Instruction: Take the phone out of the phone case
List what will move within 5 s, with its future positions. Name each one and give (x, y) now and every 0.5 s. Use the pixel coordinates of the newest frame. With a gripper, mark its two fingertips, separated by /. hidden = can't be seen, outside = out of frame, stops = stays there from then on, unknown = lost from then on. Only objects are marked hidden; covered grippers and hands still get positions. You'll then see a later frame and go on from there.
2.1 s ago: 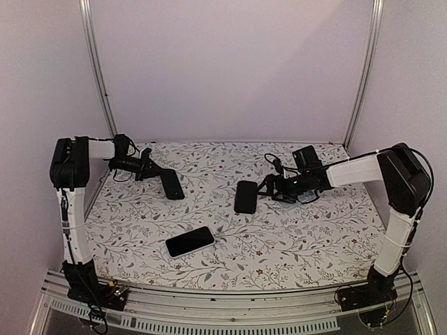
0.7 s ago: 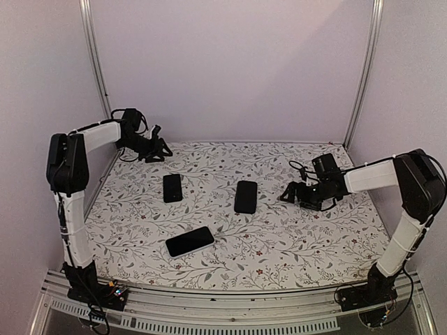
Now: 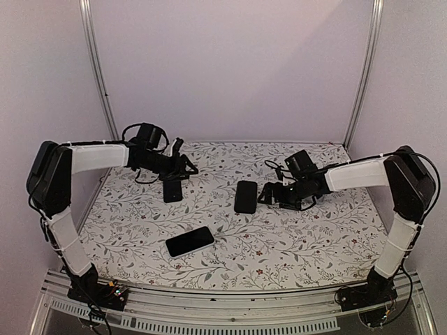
silver phone with black screen: (246, 197) (246, 197) (245, 196) (243, 192) (242, 191) (232, 199) (228, 200) (226, 200) stops
black phone case: (246, 197) (246, 197) (245, 196) (243, 192) (242, 191) (232, 199) (228, 200) (226, 200) stops
robot's left gripper: (188, 177)/(197, 172) (183, 187)/(191, 181) (181, 184)/(188, 178) (181, 183)/(187, 176) (180, 182)/(187, 176) (179, 182)/(186, 176) (179, 183)/(186, 176) (183, 186)/(189, 179) (189, 195)/(195, 186) (196, 196)/(203, 186) (202, 203)/(209, 191)
robot's right gripper: (260, 200)/(281, 205) (235, 202)/(259, 204) (225, 207)/(251, 202) (232, 199)/(256, 197) (235, 177)/(257, 182) (211, 189)/(234, 188) (219, 206)/(242, 197) (222, 212)/(241, 202) (222, 212)/(240, 202) (219, 209)/(237, 201) (217, 204)/(232, 198)

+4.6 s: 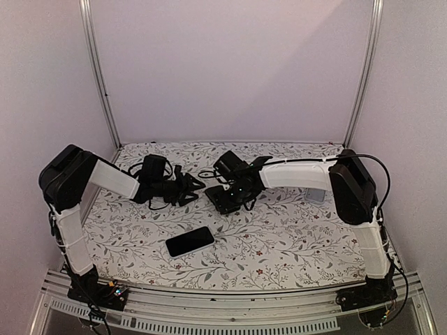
silver phone with black screen: (222, 200) (223, 201) (223, 202) (222, 203) (221, 203) (221, 202) (222, 201) (223, 200) (216, 183) (208, 163) (204, 150)
black phone case: (222, 200) (223, 201) (223, 202) (222, 203) (221, 203) (221, 202) (222, 201) (223, 200) (216, 183) (208, 163) (204, 150)
robot's left gripper: (198, 196)/(205, 186) (204, 203)/(211, 191) (205, 200)/(212, 188) (200, 202)/(207, 190) (199, 203)/(206, 190) (201, 203)/(207, 190) (207, 196)/(213, 184) (214, 191)/(215, 190) (209, 183)/(210, 182) (198, 150)/(198, 149) (194, 135)/(193, 134)
robot's right gripper: (219, 207)/(237, 199) (220, 201)/(227, 198) (217, 208)/(240, 198) (218, 216)/(240, 203) (220, 215)/(237, 204) (219, 213)/(236, 205) (219, 212)/(236, 205) (219, 210)/(236, 204) (218, 200)/(238, 194) (216, 158)/(235, 157) (222, 155)/(230, 155)

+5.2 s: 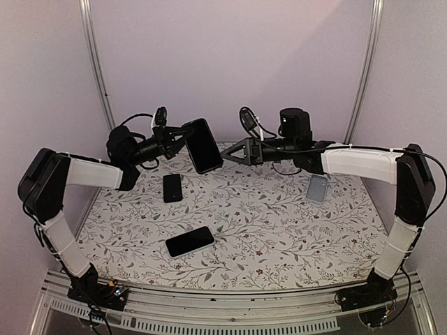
silver phone with black screen: (203, 146) (203, 143) (203, 141) (205, 142) (208, 142) (210, 143) (212, 144) (212, 144) (209, 136) (207, 129) (207, 131)
black phone case: (203, 146) (203, 143) (203, 141) (205, 142) (208, 142) (210, 143) (212, 144) (212, 144) (209, 136) (207, 129) (207, 131)
robot's left gripper: (193, 132)/(192, 131) (192, 128)/(191, 127) (194, 127)/(193, 126) (197, 130)/(196, 128) (199, 131)/(197, 128) (202, 133)/(201, 131) (203, 134)/(202, 132) (203, 134)/(202, 132) (202, 129)/(200, 127) (197, 117)/(195, 115) (197, 119)/(196, 117)
robot's right gripper: (223, 155)/(227, 155) (220, 157)/(221, 157) (220, 156)/(220, 156) (221, 154)/(221, 154) (222, 151)/(223, 150) (226, 152)/(227, 150) (229, 154)/(231, 153) (231, 155)/(233, 154) (234, 160)/(236, 161) (235, 163)/(239, 165) (236, 152)/(236, 150)

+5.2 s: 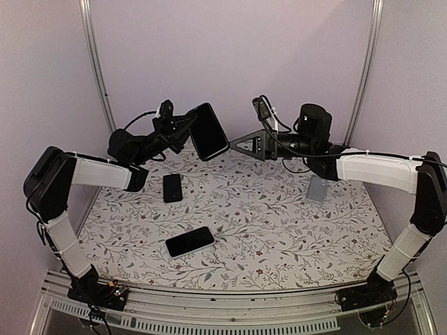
silver phone with black screen: (207, 132) (206, 132) (205, 131) (204, 131) (204, 131) (205, 131) (206, 130) (208, 132) (209, 139) (211, 144) (220, 154)
black phone case: (207, 132) (206, 132) (205, 131) (204, 131) (204, 131) (205, 131) (206, 130) (208, 132) (209, 139) (211, 144) (221, 154)
robot's left gripper: (197, 119)/(196, 117) (197, 119)/(196, 117) (195, 117)/(193, 115) (194, 116)/(193, 115) (194, 117)/(193, 115) (194, 116)/(193, 115) (196, 114)/(195, 113) (199, 117)/(198, 116) (199, 127)/(198, 126) (207, 141)/(206, 133) (200, 158)/(210, 148)
robot's right gripper: (231, 145)/(231, 145) (227, 147)/(228, 149) (227, 147)/(229, 152) (228, 148)/(229, 154) (228, 149)/(230, 155) (229, 150)/(231, 155) (230, 150)/(232, 156) (225, 150)/(226, 157) (225, 152)/(225, 155) (224, 157)/(225, 158) (234, 166)/(236, 167)

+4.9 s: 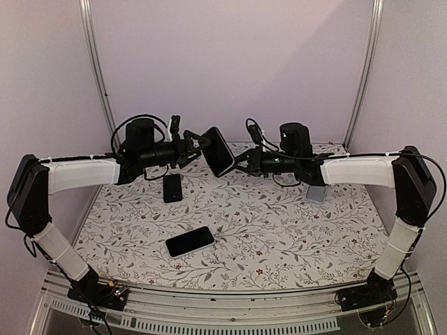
silver phone with black screen: (217, 151) (225, 167) (224, 178) (224, 181) (224, 184) (225, 186) stops
black phone case: (218, 151) (226, 167) (225, 178) (224, 181) (225, 184) (226, 186) stops
robot's left gripper: (201, 153)/(210, 142) (209, 175)/(221, 166) (214, 182)/(227, 173) (216, 190)/(229, 181) (218, 195)/(231, 187) (218, 197)/(231, 190) (218, 197)/(229, 191) (212, 205)/(222, 200) (211, 204)/(220, 199) (216, 190)/(226, 184) (219, 196)/(229, 191)
robot's right gripper: (231, 162)/(232, 163) (239, 173)/(241, 173) (235, 186)/(238, 185) (233, 188)/(236, 187) (233, 191)/(236, 190) (234, 194)/(236, 193) (233, 194)/(236, 193) (235, 192)/(237, 191) (232, 194)/(234, 193) stops

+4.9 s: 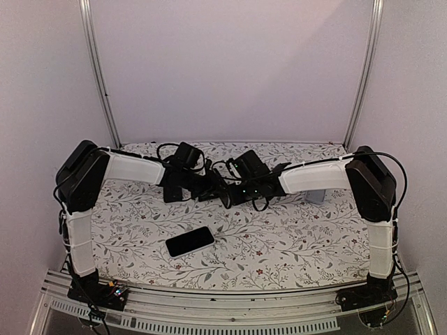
silver phone with black screen: (221, 188) (224, 188) (225, 189) (227, 189) (225, 190) (220, 191) (217, 190) (217, 189) (210, 190) (209, 187) (208, 185)
black phone case: (222, 188) (226, 188) (227, 189) (229, 189) (227, 190) (223, 192) (221, 191) (226, 183) (246, 172) (283, 182) (291, 184)
robot's left gripper: (218, 196)/(228, 191) (220, 199)/(230, 193) (221, 200)/(230, 194) (222, 199)/(231, 194) (221, 201)/(229, 197) (219, 204)/(226, 199) (217, 209)/(224, 205) (217, 203)/(219, 202) (211, 204)/(213, 204) (211, 201)/(213, 201) (211, 200)/(212, 200)
robot's right gripper: (231, 194)/(234, 194) (233, 196)/(236, 195) (233, 196)/(236, 195) (233, 196)/(235, 195) (232, 198)/(234, 197) (228, 199)/(231, 198) (222, 199)/(224, 197) (229, 191)/(231, 191) (250, 177)/(253, 177) (287, 185)/(289, 186) (296, 188)/(298, 191)

